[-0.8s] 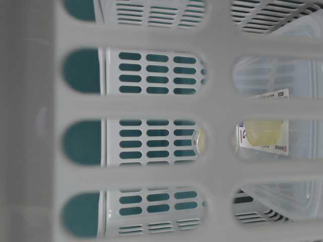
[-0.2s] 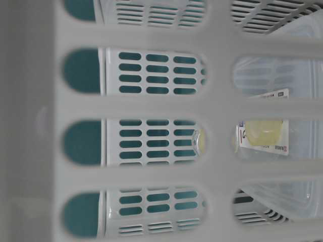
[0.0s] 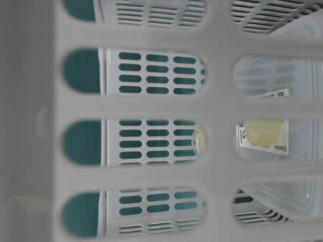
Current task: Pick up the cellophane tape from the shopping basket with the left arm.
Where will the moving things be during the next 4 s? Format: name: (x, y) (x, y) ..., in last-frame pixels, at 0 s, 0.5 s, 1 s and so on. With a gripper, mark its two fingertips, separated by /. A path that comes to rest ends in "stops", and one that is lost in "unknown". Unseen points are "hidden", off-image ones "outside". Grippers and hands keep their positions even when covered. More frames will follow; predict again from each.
yellowish cellophane tape roll: (264, 127) (264, 127) (264, 127) (266, 126) (235, 128) (176, 130) (96, 125) (47, 122) (50, 121)
black two-finger gripper: outside (161, 137)/(153, 130) (217, 128)/(200, 122) (280, 124)/(256, 117) (255, 125)/(236, 119) (182, 123)/(172, 120) (100, 119)/(92, 114) (51, 115)/(43, 110) (53, 115)/(46, 110)

